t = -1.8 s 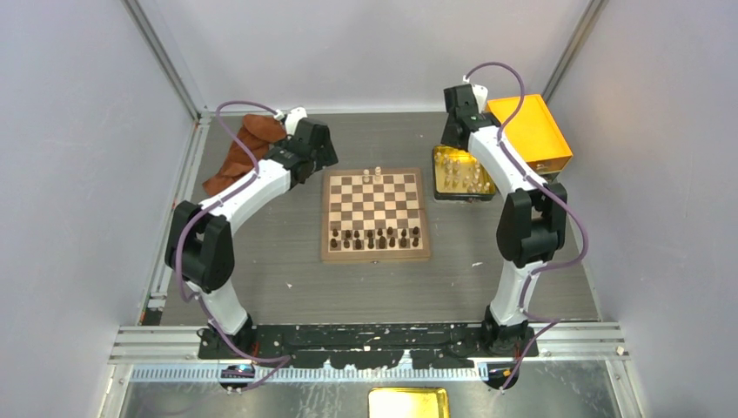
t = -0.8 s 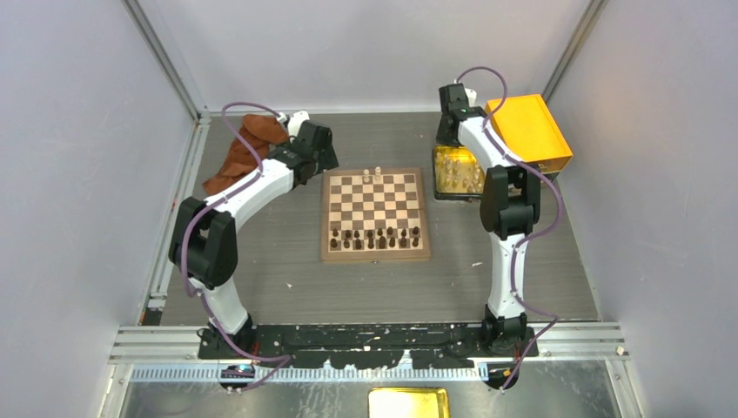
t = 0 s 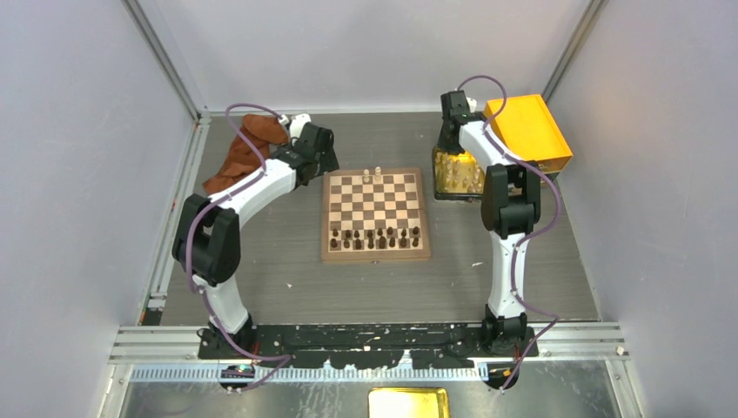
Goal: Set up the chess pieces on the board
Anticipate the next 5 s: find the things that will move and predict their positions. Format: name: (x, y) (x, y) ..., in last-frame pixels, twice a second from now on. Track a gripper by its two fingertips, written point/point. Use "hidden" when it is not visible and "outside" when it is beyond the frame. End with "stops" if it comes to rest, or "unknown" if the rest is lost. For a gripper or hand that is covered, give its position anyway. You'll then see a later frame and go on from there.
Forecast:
robot's left gripper: (301, 173)/(328, 163) (301, 173)/(328, 164) (301, 173)/(328, 164) (302, 172)/(329, 163) (302, 171)/(330, 162) (303, 171)/(330, 162) (303, 171)/(330, 162) (303, 171)/(330, 162) (303, 171)/(330, 162) (302, 175)/(329, 166) (284, 180)/(311, 168)
robot's right gripper: (447, 152)/(449, 153) (445, 155)/(449, 156) (444, 154)/(449, 156) (445, 155)/(450, 156) (446, 155)/(449, 156) (446, 155)/(449, 156) (446, 154)/(449, 155) (447, 150)/(450, 151) (447, 141)/(451, 142) (414, 142)/(418, 143) (371, 135)/(375, 135)

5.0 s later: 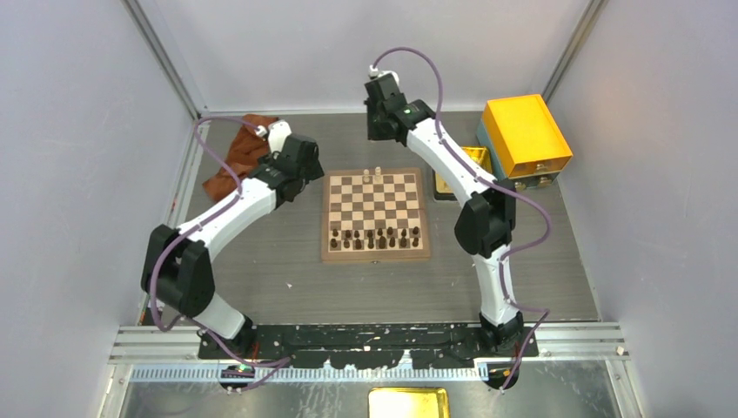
light wooden chess piece: hidden (345, 161) (335, 172) (334, 175) stops
robot's left gripper: (284, 180)/(312, 168) (270, 185)/(298, 171) (266, 189)/(293, 174) stops
robot's right gripper: (372, 134)/(376, 134) (343, 155)/(347, 155) (333, 170)/(337, 169) stops

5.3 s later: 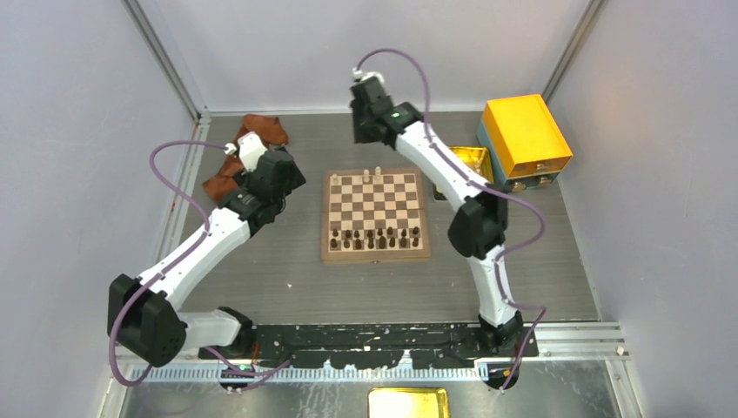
robot's left gripper: (266, 187)/(293, 172) (284, 181)/(311, 168) (287, 177)/(314, 165) (289, 177)/(316, 165) (291, 178)/(318, 167) stops
robot's right gripper: (360, 135)/(367, 134) (437, 134)/(442, 135) (440, 145)/(445, 146) (440, 152)/(445, 153) (436, 155)/(444, 157) (436, 152)/(443, 154) (437, 154)/(440, 154) (437, 153)/(441, 154) (440, 154)/(444, 155) (443, 145)/(447, 146) (422, 140)/(425, 141)

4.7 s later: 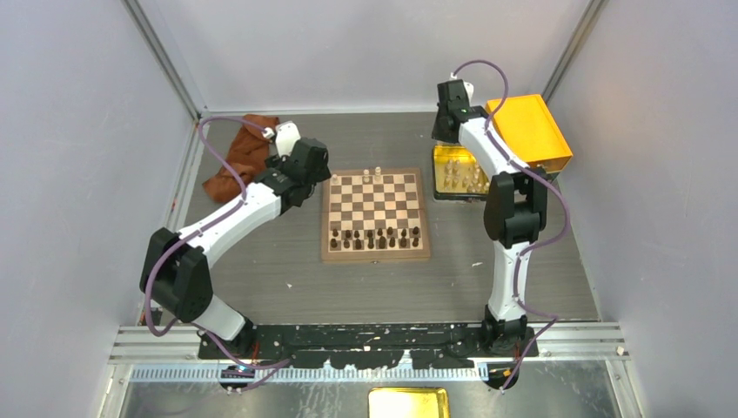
light wooden chess piece: (439, 143) (427, 152) (416, 161) (408, 170) (407, 175) stops
robot's right gripper: (438, 138)/(442, 138) (411, 147)/(415, 147) (410, 157)/(414, 158) (407, 165)/(411, 165) (406, 170)/(409, 170) (407, 171)/(410, 171) (407, 171)/(411, 171) (406, 174)/(413, 174) (406, 175)/(415, 176) (405, 175)/(415, 175) (408, 161)/(418, 162)

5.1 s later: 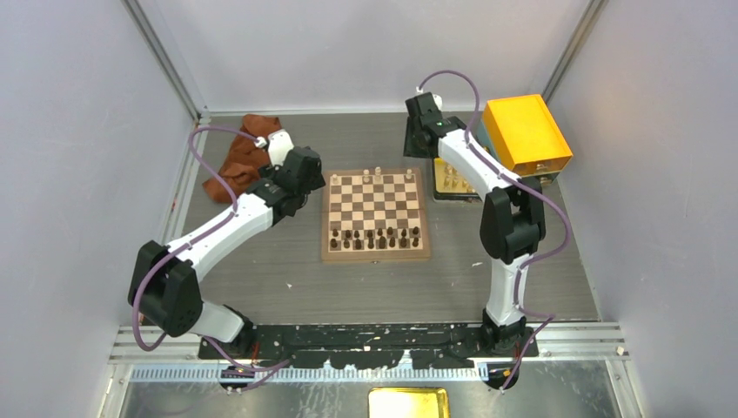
robot's right gripper: (411, 153)/(422, 154) (441, 143)/(451, 146) (460, 147)/(468, 150) (463, 153)/(469, 156) (459, 161)/(464, 163) stops

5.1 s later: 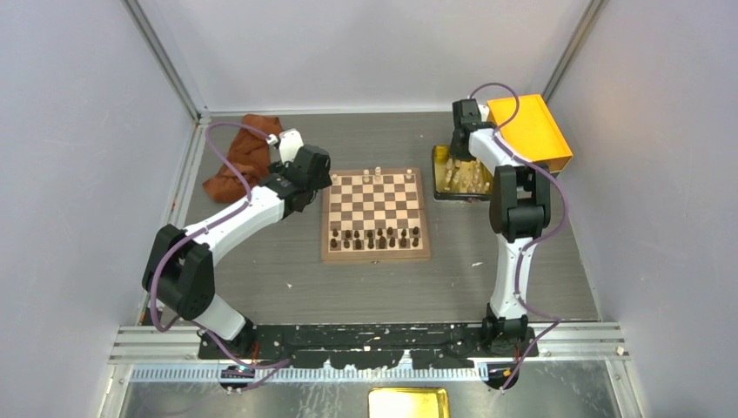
light wooden chess piece: (453, 162) (452, 156) (424, 145) (405, 153) (399, 166) (398, 172) stops
robot's right gripper: (459, 158)/(461, 159) (458, 151)/(460, 152) (425, 138)/(428, 139) (404, 148)/(407, 148) (399, 165)/(401, 165) (397, 167)/(400, 167) stops

